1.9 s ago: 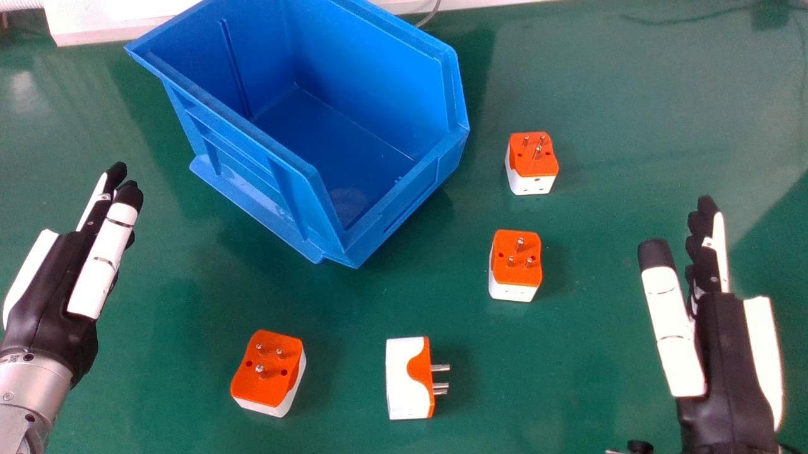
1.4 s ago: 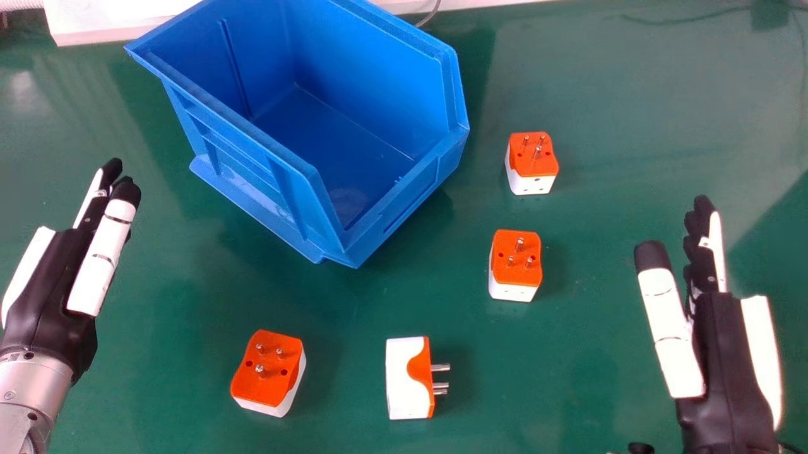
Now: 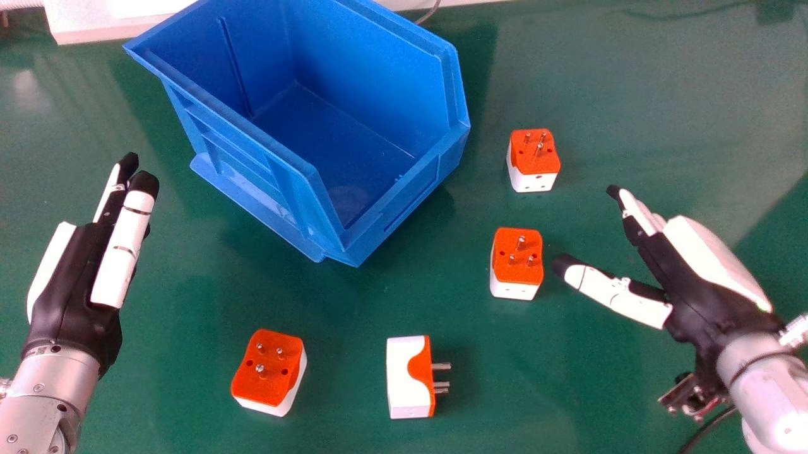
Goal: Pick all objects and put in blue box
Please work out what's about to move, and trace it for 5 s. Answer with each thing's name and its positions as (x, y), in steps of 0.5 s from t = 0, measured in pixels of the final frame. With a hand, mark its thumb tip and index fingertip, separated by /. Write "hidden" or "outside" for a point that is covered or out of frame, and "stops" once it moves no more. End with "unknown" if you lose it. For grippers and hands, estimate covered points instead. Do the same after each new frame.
left robot hand: (146, 178)/(131, 158) (152, 178)/(137, 159) (158, 179)/(143, 160) (159, 176)/(144, 157) (159, 176)/(145, 157) (160, 176)/(146, 157) (160, 175)/(148, 155) (161, 171)/(149, 153) (162, 168)/(150, 152) stops
right robot hand: (558, 262)/(611, 190) (541, 282)/(577, 196) (524, 301)/(543, 202) (514, 306)/(522, 200) (516, 307)/(513, 205) (520, 305)/(510, 206) (523, 303)/(508, 204) (519, 304)/(504, 205) (516, 305)/(503, 211) (511, 305)/(500, 211) (507, 304)/(496, 212)

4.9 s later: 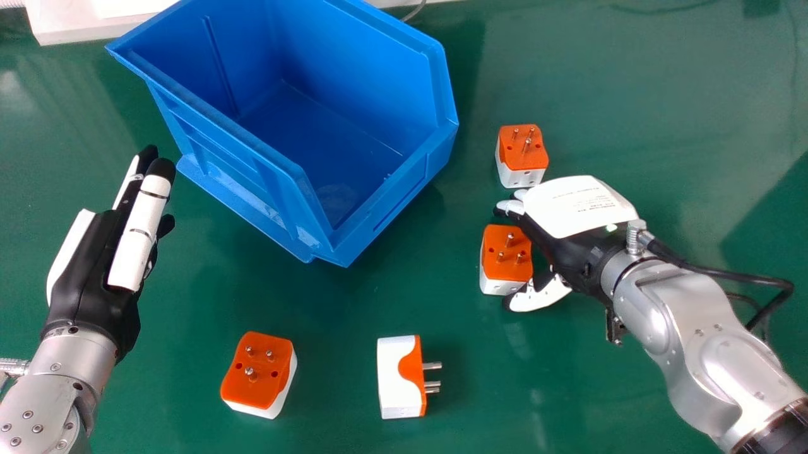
orange and white plug adapter: (515, 262) (509, 261) (503, 260) (487, 276) (474, 243) (440, 181) (389, 128) (337, 74) (336, 91) (336, 108) (353, 125)
left robot hand: (163, 164)/(151, 149) (161, 162)/(149, 148) (159, 161)/(146, 147) (157, 160)/(144, 146) (157, 160)/(144, 146) (158, 164)/(145, 149) (161, 169)/(146, 155) (164, 175)/(148, 160) (174, 173)/(158, 158) (183, 172)/(168, 156) (189, 177)/(172, 161)
right robot hand: (508, 304)/(497, 211) (506, 303)/(493, 215) (504, 303)/(488, 220) (491, 321)/(473, 237) (475, 294)/(459, 197) (444, 236)/(423, 133) (399, 181)/(371, 82) (355, 126)/(318, 30) (355, 141)/(319, 47) (355, 155)/(321, 64) (374, 165)/(337, 82)

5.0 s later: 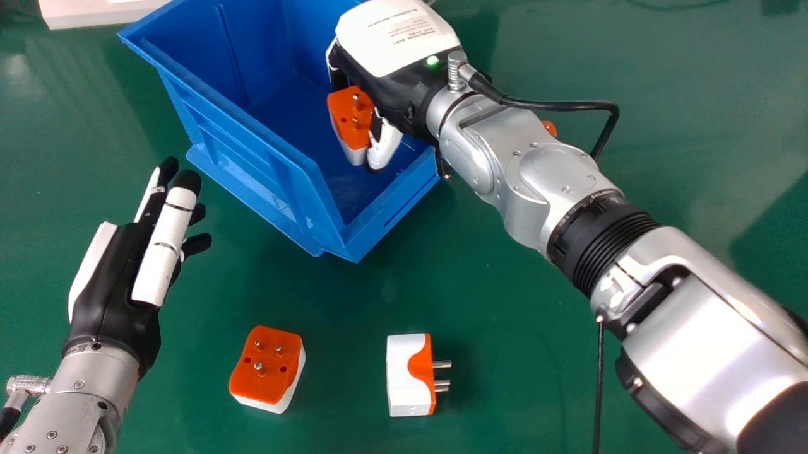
orange and white plug adapter: (353, 125) (283, 146) stops
left robot hand: (189, 177)/(172, 161) (191, 173)/(173, 159) (190, 166)/(173, 154) (188, 160)/(171, 149) (183, 160)/(167, 148) (182, 161)/(165, 150) (182, 162)/(165, 150) (183, 165)/(165, 152) (182, 171)/(164, 155) (180, 181)/(162, 162) (168, 194)/(150, 174)
right robot hand: (374, 165)/(337, 82) (352, 163)/(297, 16) (391, 174)/(342, 14) (435, 193)/(394, 14) (512, 232)/(502, 41) (569, 247)/(585, 70) (575, 232)/(582, 78) (562, 216)/(548, 85) (549, 214)/(520, 106) (543, 215)/(513, 118) (539, 212)/(515, 118)

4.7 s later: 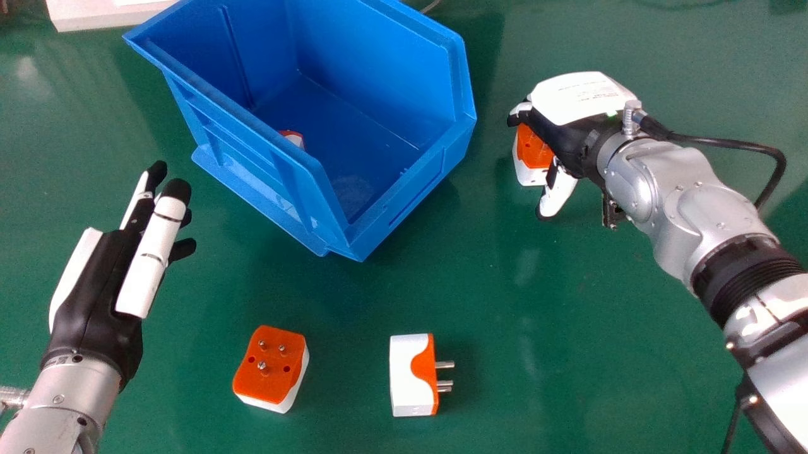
orange and white plug adapter: (533, 158) (542, 154) (540, 159) (533, 175) (535, 183) (543, 187) (542, 187) (549, 173) (545, 163) (509, 140) (425, 97)
left robot hand: (178, 184)/(160, 165) (162, 201)/(143, 179) (140, 226)/(121, 201) (119, 248)/(103, 216) (108, 255)/(95, 220) (104, 259)/(91, 221) (107, 255)/(95, 217) (107, 248)/(93, 209) (113, 245)/(100, 207) (124, 238)/(110, 204) (141, 235)/(124, 202)
right robot hand: (540, 214)/(510, 120) (538, 211)/(519, 117) (533, 213)/(515, 121) (536, 212)/(522, 138) (539, 216)/(530, 150) (544, 218)/(539, 154) (540, 219)/(539, 155) (540, 207)/(548, 144) (534, 196)/(546, 129) (499, 175)/(508, 101) (419, 131)/(421, 52)

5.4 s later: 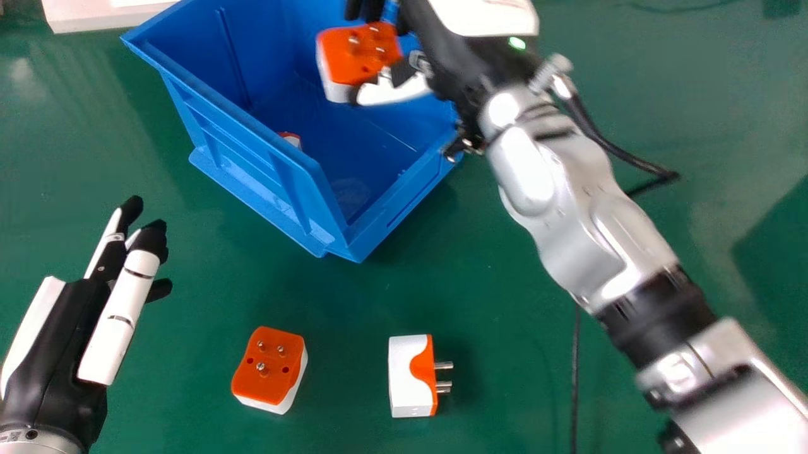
orange and white plug adapter: (280, 150) (273, 146) (266, 141) (260, 137) stops
orange and white plug adapter: (359, 62) (353, 101) (347, 141) (342, 173) stops
left robot hand: (154, 232)/(135, 201) (163, 228)/(152, 199) (171, 223)/(169, 198) (179, 217)/(185, 195) (186, 206)/(191, 188) (196, 203)/(197, 187) (209, 197)/(207, 180) (214, 190)/(210, 174) (214, 184)/(208, 167) (212, 179)/(203, 160) (212, 176)/(201, 157)
right robot hand: (355, 96)/(352, 13) (343, 89)/(338, 9) (330, 82)/(323, 6) (329, 83)/(322, 4) (384, 137)/(389, 30) (467, 278)/(497, 146) (473, 380)/(500, 238) (442, 411)/(454, 268) (428, 413)/(431, 276) (424, 419)/(422, 283) (415, 429)/(407, 295)

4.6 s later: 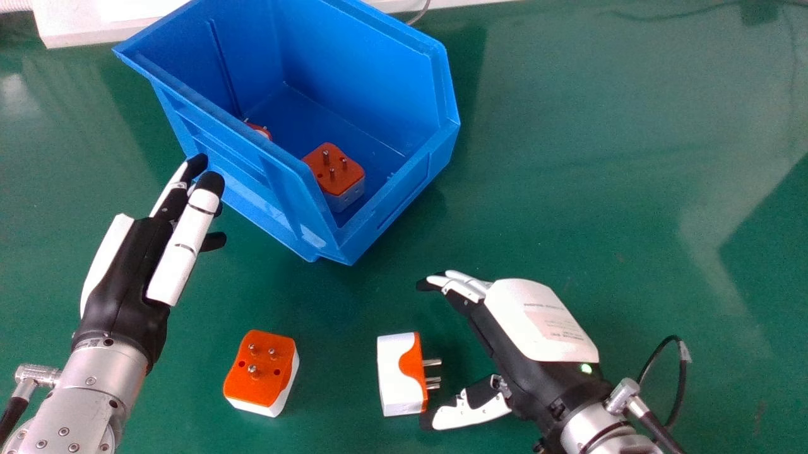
orange and white plug adapter: (405, 373) (405, 373) (405, 373) (403, 380) (400, 388) (401, 388) (408, 374) (431, 325) (464, 260) (465, 195) (419, 132)
left robot hand: (212, 178)/(202, 159) (212, 176)/(201, 157) (212, 173)/(200, 154) (212, 172)/(199, 154) (212, 172)/(198, 155) (212, 170)/(198, 153) (211, 167)/(197, 151) (205, 169)/(191, 153) (195, 174)/(182, 157) (186, 186)/(173, 167) (178, 208)/(162, 184)
right robot hand: (423, 421)/(420, 285) (413, 432)/(403, 297) (403, 442)/(386, 309) (397, 444)/(380, 327) (391, 444)/(377, 346) (392, 442)/(379, 347) (396, 429)/(388, 332) (413, 380)/(416, 282) (439, 314)/(455, 214) (441, 249)/(457, 149) (407, 187)/(405, 90)

